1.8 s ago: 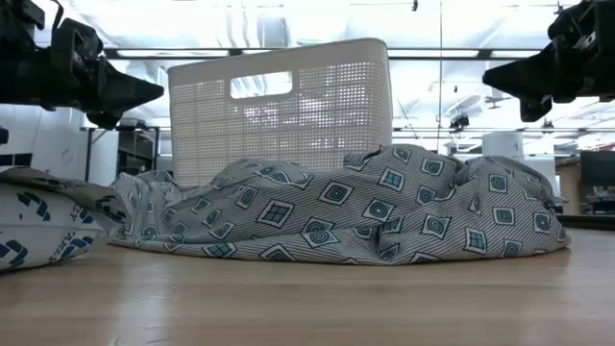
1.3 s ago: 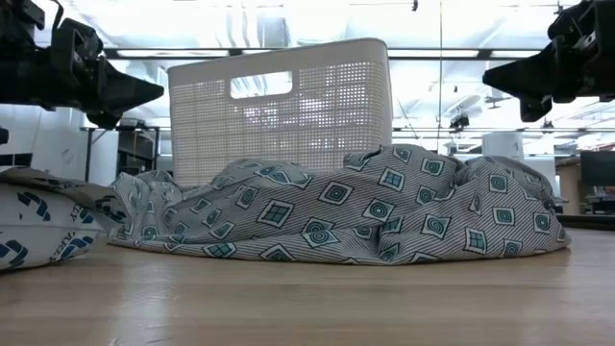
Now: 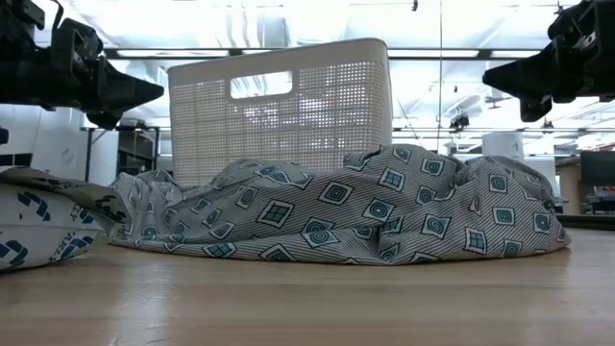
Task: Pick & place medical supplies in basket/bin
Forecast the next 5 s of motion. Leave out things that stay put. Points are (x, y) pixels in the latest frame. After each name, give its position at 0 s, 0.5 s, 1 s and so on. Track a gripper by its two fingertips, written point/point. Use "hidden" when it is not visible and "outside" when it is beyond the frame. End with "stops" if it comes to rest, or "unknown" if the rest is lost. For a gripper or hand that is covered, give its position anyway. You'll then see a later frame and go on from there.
robot's right gripper: (485, 76)/(484, 78) (485, 74)/(484, 78) (480, 74)/(479, 83) (486, 26)/(483, 56) (461, 20)/(473, 43) (458, 70)/(481, 84) (445, 108)/(470, 114) (434, 159)/(458, 161) (442, 200)/(467, 199) (441, 213)/(463, 211) (448, 216)/(463, 214)

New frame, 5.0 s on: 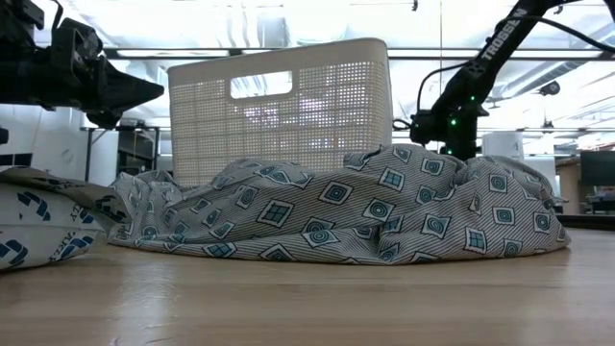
small white roll: hidden hidden hidden (437, 122) (396, 77) hidden hidden hidden hidden hidden hidden
robot's right gripper: (448, 216)/(463, 214) (456, 217)/(464, 216) (460, 201)/(465, 200) (430, 121)/(433, 122) (387, 71)/(389, 73) (357, 112)/(359, 114) (354, 109)/(359, 113) (361, 104)/(370, 111) (390, 45)/(400, 59) (447, 25)/(464, 42) (553, 58)/(605, 63)

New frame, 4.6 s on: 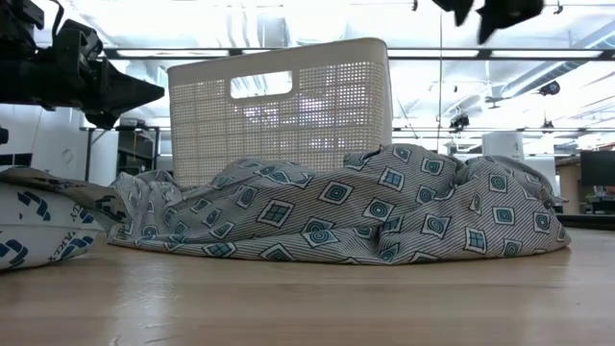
robot's right gripper: (461, 25)/(481, 42) (581, 69)/outside outside outside outside outside outside (337, 26)/(343, 34) (332, 110)/(337, 111) (337, 123)/(343, 122) (342, 117)/(353, 117)

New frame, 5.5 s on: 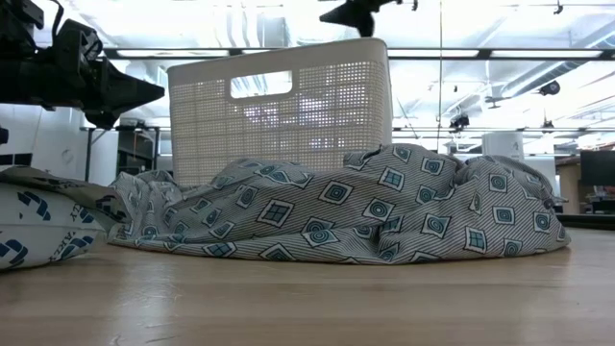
robot's left gripper: (161, 96)/(161, 96) (161, 96)/(161, 96) (161, 96)/(161, 96) (161, 79)/(160, 75) (162, 24)/(165, 10) (159, 61)/(183, 51) (174, 106)/(199, 102) (169, 142)/(195, 139) (156, 171)/(183, 174) (149, 191)/(174, 196) (148, 200)/(174, 206)
robot's right gripper: (319, 0)/(321, 17) outside (473, 11)/(465, 23) (470, 36)/(468, 40) (468, 38)/(466, 42) (466, 42)/(464, 45) stops

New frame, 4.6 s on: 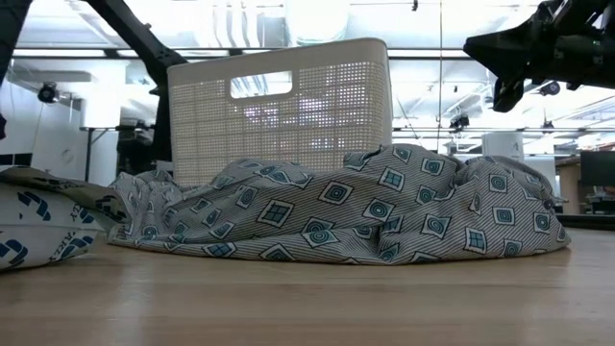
amber pill bottle: hidden hidden hidden hidden (169, 158) (216, 77) (270, 74) hidden hidden hidden hidden
robot's left gripper: (146, 193)/(172, 198) (148, 200)/(173, 206) (159, 201)/(175, 204) (156, 199)/(171, 201) (165, 151)/(180, 151) (216, 67)/(225, 57) (264, 73)/(272, 63) (291, 107)/(299, 102) (291, 153)/(298, 152) (280, 170)/(286, 170) (283, 152)/(293, 150)

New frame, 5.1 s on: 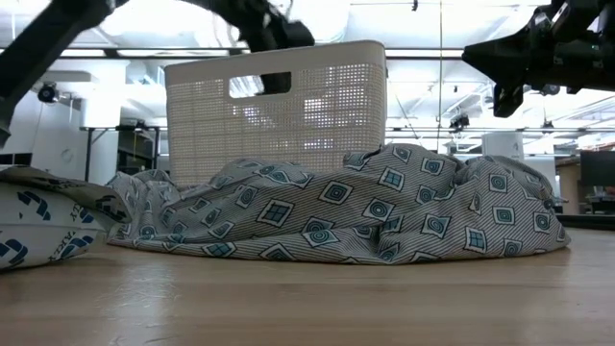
white gauze package with blue print: (48, 217) (48, 217) (48, 217) (48, 217) (48, 217) (48, 217) (48, 217) (52, 215) (61, 220) stops
robot's left gripper: (289, 132)/(299, 128) (277, 19)/(276, 0) outside (73, 47)/outside outside outside outside outside outside outside outside
robot's right gripper: (464, 52)/(462, 56) (464, 52)/(462, 55) (464, 52)/(462, 56) (462, 55)/(461, 59) (461, 63)/(460, 67) stops

